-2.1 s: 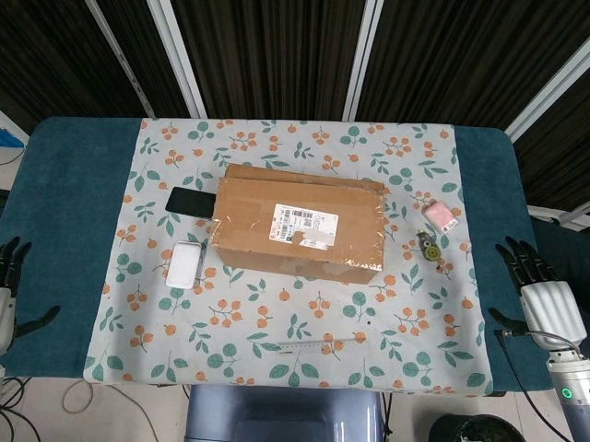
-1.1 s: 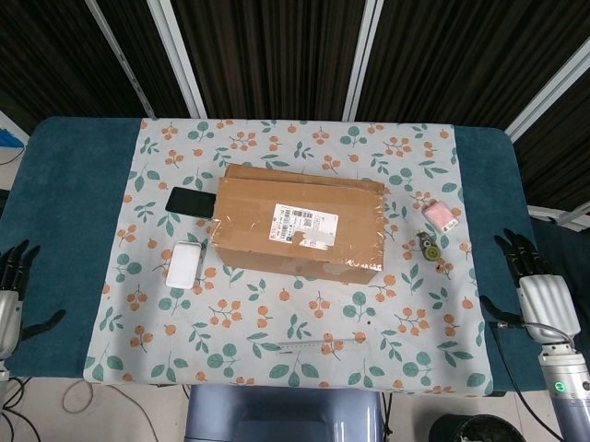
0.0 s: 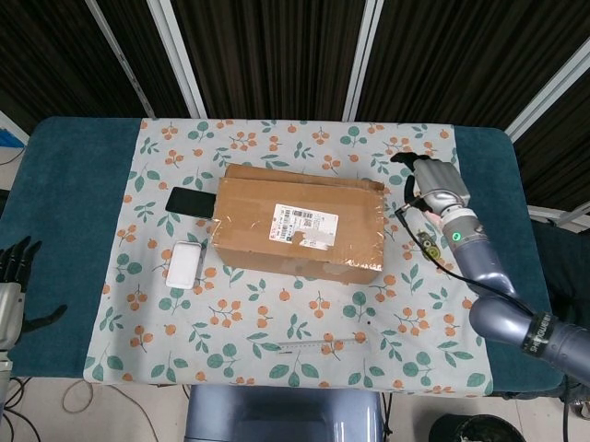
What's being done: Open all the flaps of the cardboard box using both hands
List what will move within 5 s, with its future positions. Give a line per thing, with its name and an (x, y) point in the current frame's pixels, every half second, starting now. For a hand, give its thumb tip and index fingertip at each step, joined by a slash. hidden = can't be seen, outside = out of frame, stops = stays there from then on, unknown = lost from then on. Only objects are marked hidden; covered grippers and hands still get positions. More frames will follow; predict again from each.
brown cardboard box: (299, 224) (299, 224) (299, 224) (299, 224) (299, 224) (299, 224) (298, 225) (294, 250) (298, 232) stops
left robot hand: (66, 306)/(41, 242) (67, 305)/(40, 241) (67, 304)/(39, 239) (67, 301)/(37, 237) (67, 300)/(35, 236) (68, 301)/(35, 237) (69, 302)/(35, 238) (69, 302)/(36, 238) (69, 303)/(37, 239) (72, 303)/(45, 239) (116, 273)/(102, 202)
right robot hand: (411, 176)/(391, 159) (392, 182)/(374, 175) (378, 185)/(361, 183) (375, 186)/(360, 185) (363, 185)/(342, 182) (356, 187)/(331, 191) (358, 221)/(331, 227) (353, 262)/(325, 271) (358, 263)/(338, 241) (469, 256)/(477, 190) (516, 288)/(534, 226)

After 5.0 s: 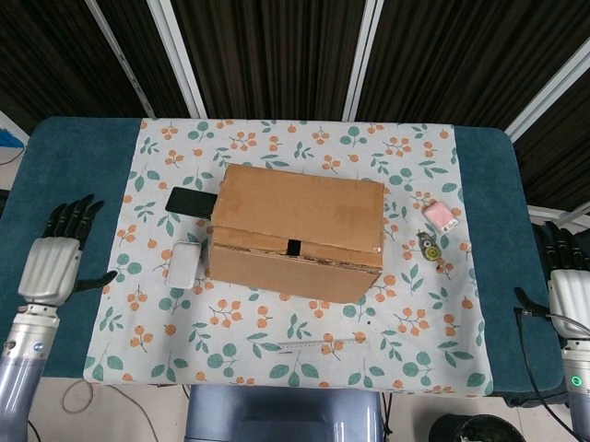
brown cardboard box: (298, 232) (298, 232) (298, 232) (298, 232) (298, 232) (298, 231) (299, 228) (301, 220) (302, 208) (299, 221) (298, 228)
left robot hand: (116, 273)/(102, 202) (188, 236)/(190, 165) (222, 225)/(235, 157) (233, 232)/(251, 169) (233, 235)/(253, 170) (238, 219)/(257, 156) (248, 191)/(269, 130) (265, 150)/(288, 94) (278, 134)/(303, 75) (282, 146)/(306, 88) (274, 160)/(307, 110)
right robot hand: (516, 288)/(534, 226) (512, 290)/(533, 226) (510, 289)/(533, 226) (512, 287)/(534, 226) (512, 287)/(535, 225) (514, 285)/(537, 224) (514, 285)/(538, 224) (515, 285)/(539, 224) (519, 284)/(546, 223) (517, 285)/(544, 224) (514, 287)/(538, 225)

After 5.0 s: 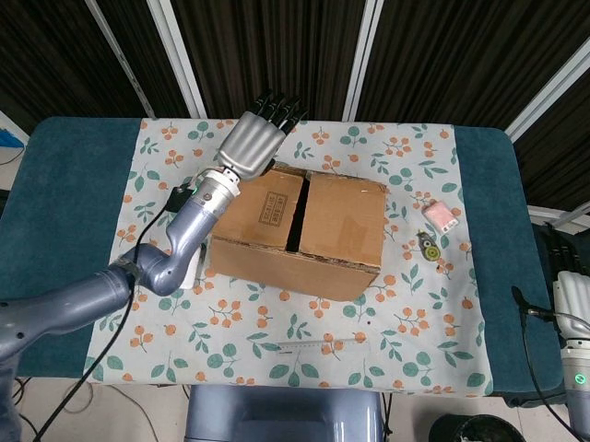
left robot hand: (274, 161)/(307, 111) (231, 195)/(259, 139) (126, 256)/(118, 191) (92, 280)/(72, 217) (85, 287)/(61, 225) stops
right robot hand: (513, 287)/(537, 226) (512, 285)/(536, 224) (509, 281)/(533, 221) (452, 248)/(455, 206) (379, 211)/(356, 196) (309, 221)/(292, 213) (304, 221)/(286, 211) (298, 224)/(280, 216) (305, 218)/(286, 203) (310, 214)/(291, 197) (315, 208)/(295, 189)

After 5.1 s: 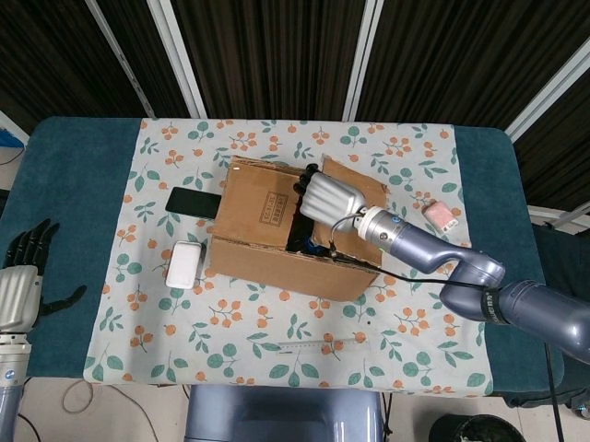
left robot hand: (86, 286)/(59, 224) (87, 287)/(60, 224) (87, 287)/(61, 224) (88, 288)/(63, 226) (88, 288)/(63, 226) (88, 288)/(63, 226) (90, 289)/(64, 227) (91, 289)/(65, 227) (92, 289)/(68, 227) (108, 285)/(93, 221) (175, 245)/(165, 202)
right robot hand: (315, 207)/(295, 188) (321, 203)/(297, 182) (327, 197)/(302, 175) (338, 191)/(312, 168) (350, 184)/(324, 161) (367, 177)/(342, 154) (390, 176)/(366, 153) (413, 178)/(394, 155) (429, 176)/(423, 155) (483, 226)/(483, 169) (505, 253)/(512, 193)

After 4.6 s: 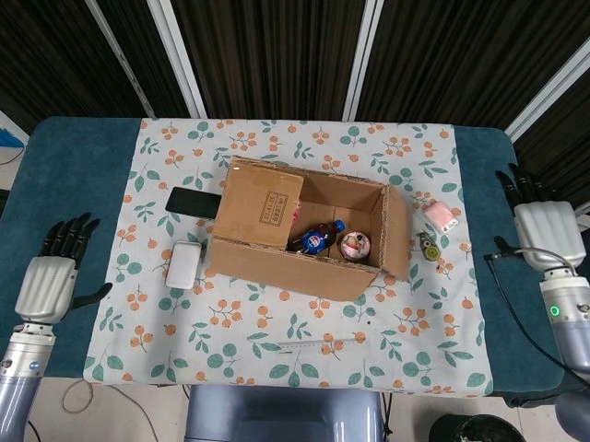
brown cardboard box: (308, 229) (308, 229) (308, 229) (308, 229) (308, 229) (308, 229) (308, 229) (306, 229) (304, 228) (301, 224) (296, 222)
left robot hand: (112, 285)/(99, 220) (190, 235)/(182, 197) (263, 199)/(262, 183) (303, 220)/(319, 202) (306, 227)/(318, 212) (301, 224)/(309, 208) (293, 224)/(300, 208) (288, 220)/(294, 205) (277, 204)/(282, 188) (251, 187)/(251, 169) (208, 173)/(202, 153)
right robot hand: (496, 239)/(497, 172) (507, 257)/(516, 198) (517, 271)/(533, 218) (522, 270)/(537, 219) (521, 269)/(537, 219) (521, 268)/(536, 219) (522, 267)/(535, 219) (522, 267)/(532, 220) (520, 268)/(528, 223) (516, 269)/(524, 225) (514, 270)/(521, 227)

